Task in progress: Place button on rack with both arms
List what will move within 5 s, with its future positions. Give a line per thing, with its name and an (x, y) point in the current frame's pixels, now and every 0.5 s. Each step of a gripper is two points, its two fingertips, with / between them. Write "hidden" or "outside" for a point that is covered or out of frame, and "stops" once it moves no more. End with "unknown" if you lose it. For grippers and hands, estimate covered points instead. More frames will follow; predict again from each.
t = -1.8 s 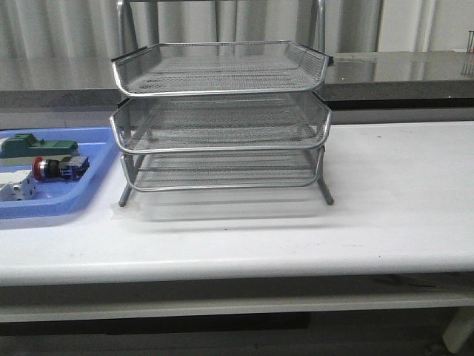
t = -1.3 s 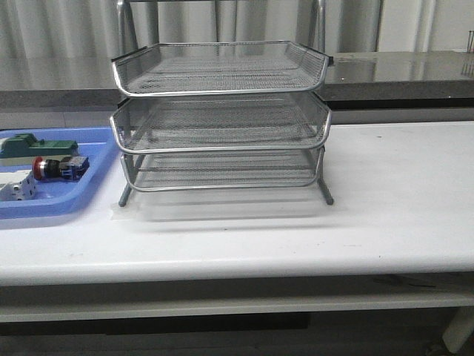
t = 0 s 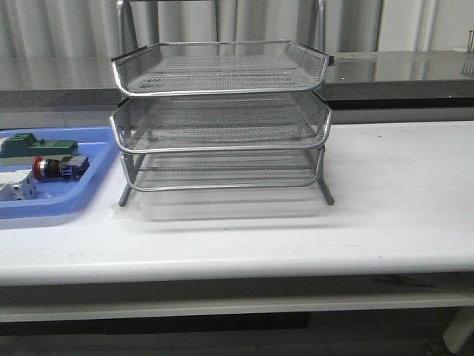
silver mesh rack tray: (221, 122) (221, 122) (221, 122) (221, 122) (221, 122) (221, 122) (221, 122) (219, 122) (217, 122) (216, 127) (215, 136)
robot's right gripper: outside outside outside (434, 82)/(472, 117) (353, 108)/(383, 139) (316, 123)/(341, 150) (294, 125)/(318, 151) (296, 140)/(306, 151) (295, 142)/(304, 152) (296, 162)/(306, 174) (311, 169)/(323, 181)

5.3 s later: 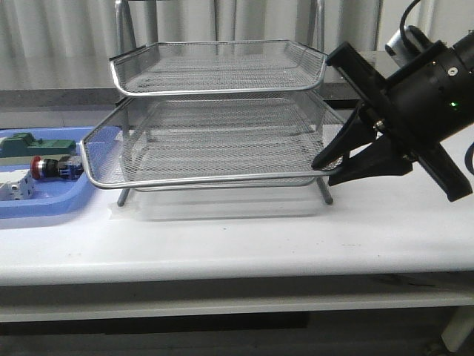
robot's right gripper: (315, 174)/(327, 186) (314, 177)/(328, 192) (313, 161)/(354, 192) (399, 128)/(452, 147) outside outside outside stops

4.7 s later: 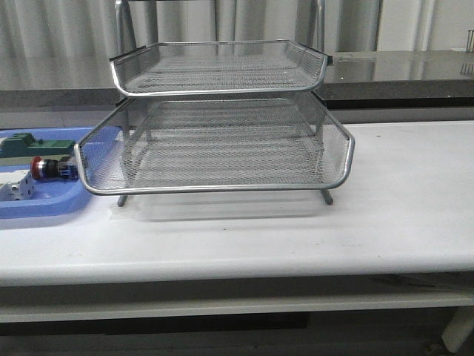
robot's left gripper: outside outside outside outside outside outside outside/(1, 88) (12, 108)/(33, 127) (33, 131)/(49, 151) (44, 142)/(58, 163) (46, 160)/(59, 181)

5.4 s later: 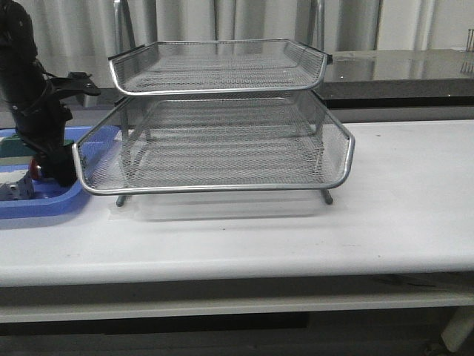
red push button: (61, 168) (58, 168) (52, 153) hidden hidden hidden hidden (208, 119) (211, 143) (211, 151) (211, 151)
robot's left gripper: (47, 163)/(60, 184) (50, 168)/(59, 183) (45, 155)/(52, 166) (25, 83)/(35, 93) outside/(19, 6) outside (174, 31)/(186, 40) (208, 130)/(219, 141) (210, 133)/(225, 149) (205, 93)/(224, 109) outside

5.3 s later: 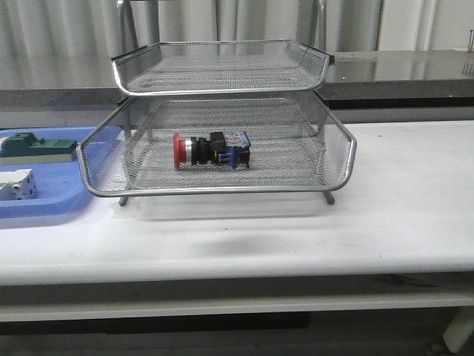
robot's right gripper: outside outside outside outside outside outside outside outside (336, 191)/(336, 191) (276, 249)/(276, 249) (263, 226)/(263, 226)

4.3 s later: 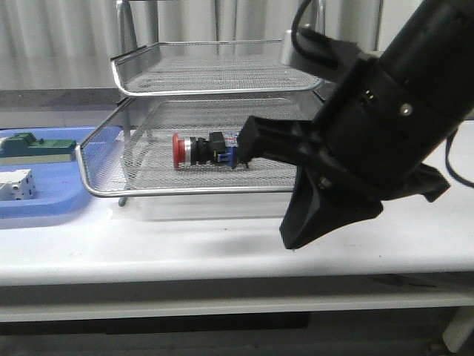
red push button: (211, 151) (211, 151) (212, 143) (215, 129) (217, 118) stops
silver mesh rack tray: (216, 145) (216, 145) (216, 138) (218, 128) (220, 119) stops
robot's right gripper: (290, 237)/(290, 237) (271, 248)/(271, 248) (245, 211)/(245, 211) (244, 171)/(244, 171) (256, 139)/(256, 139) (262, 126)/(262, 126) (341, 79)/(341, 79) outside outside outside outside

